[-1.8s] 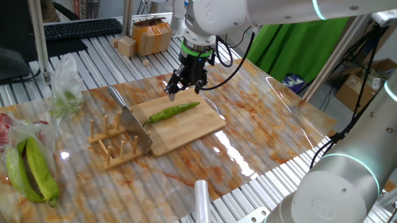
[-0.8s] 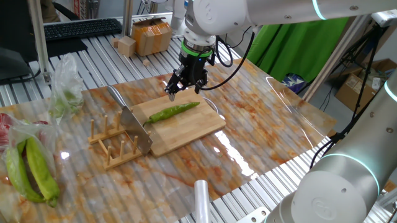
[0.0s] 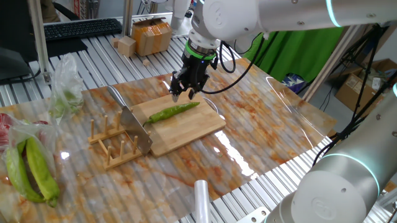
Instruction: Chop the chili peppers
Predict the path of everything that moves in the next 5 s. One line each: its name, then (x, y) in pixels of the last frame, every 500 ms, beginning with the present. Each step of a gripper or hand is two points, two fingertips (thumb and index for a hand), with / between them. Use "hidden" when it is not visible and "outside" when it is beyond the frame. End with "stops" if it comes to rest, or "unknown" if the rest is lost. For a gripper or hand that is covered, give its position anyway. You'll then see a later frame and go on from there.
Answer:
gripper: (174, 100)/(190, 97) (178, 100)/(183, 99) (178, 102)/(178, 102) (173, 104)/(173, 104) (167, 105)/(170, 105) (156, 104)/(167, 104) (150, 104)/(161, 104) (141, 109)/(152, 109) (139, 111)/(150, 111) stops

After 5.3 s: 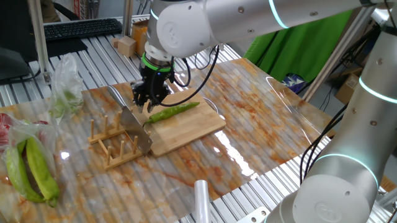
gripper: (139, 111)/(148, 111) (139, 111)/(150, 111) (141, 112)/(148, 111) (144, 111)/(144, 111) (144, 111)/(144, 111) (144, 111)/(144, 111) (138, 114)/(141, 114) (130, 116)/(145, 115) (123, 118)/(145, 117) (123, 121)/(139, 120) (121, 123)/(138, 121)

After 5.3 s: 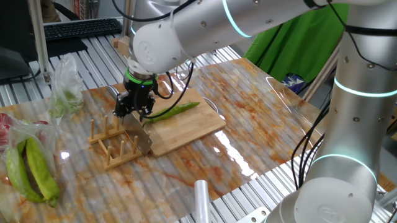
steel cleaver: (132, 123) (132, 123) (132, 123) (132, 123) (132, 123) (132, 123) (130, 123) (130, 116) (130, 109) (131, 100) (137, 87)
gripper: (122, 122)/(139, 121) (124, 126)/(141, 125) (124, 130)/(141, 129) (124, 133)/(141, 131) (126, 134)/(137, 133) (129, 134)/(135, 133) (130, 135)/(131, 134) (130, 131)/(130, 131) (129, 121)/(129, 121) (129, 107)/(130, 107) (135, 94)/(136, 94)

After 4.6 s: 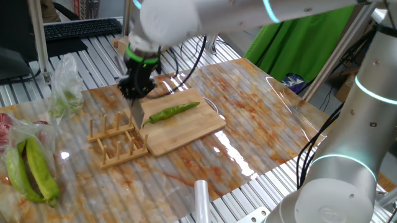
steel cleaver: (132, 97) (138, 86) (141, 85) (145, 88) (148, 91) (150, 93) (150, 95) (150, 96) (150, 97) (151, 98) (150, 101)
gripper: (129, 107)/(130, 107) (135, 94)/(136, 94) (139, 92)/(140, 92) (146, 92)/(146, 92) (146, 96)/(146, 96) (148, 100)/(149, 100) (148, 101)/(148, 101) (149, 103)/(150, 103) (149, 105)/(149, 105) (150, 106)/(150, 106) (150, 109)/(150, 109)

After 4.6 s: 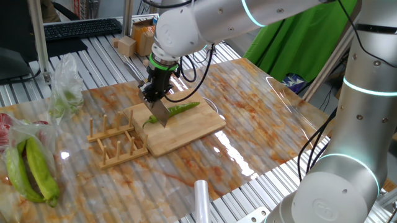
steel cleaver: (151, 98) (150, 101) (149, 104) (148, 108) (151, 102) (160, 96) (158, 93) (156, 88) (154, 88) (153, 90) (150, 90)
human hand: outside outside outside outside outside outside outside (161, 83)/(164, 91) (178, 94)/(181, 103) (176, 98)/(179, 108) (166, 77)/(170, 84)
gripper: (150, 106)/(150, 106) (147, 112)/(147, 112) (146, 115)/(146, 114) (146, 113)/(146, 113) (150, 108)/(150, 108) (159, 102)/(159, 102) (156, 100)/(156, 100) (153, 99)/(154, 99) (150, 97)/(151, 97) stops

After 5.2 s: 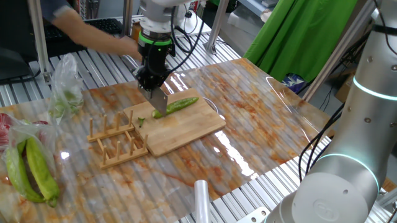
steel cleaver: (150, 89) (148, 86) (147, 82) (148, 80) (153, 85) (158, 90) (158, 94) (158, 97) stops
gripper: (149, 98)/(149, 98) (146, 95)/(146, 95) (148, 92)/(148, 92) (148, 86)/(148, 86) (152, 88)/(152, 88) (158, 96)/(159, 95) (159, 101)/(159, 101) stops

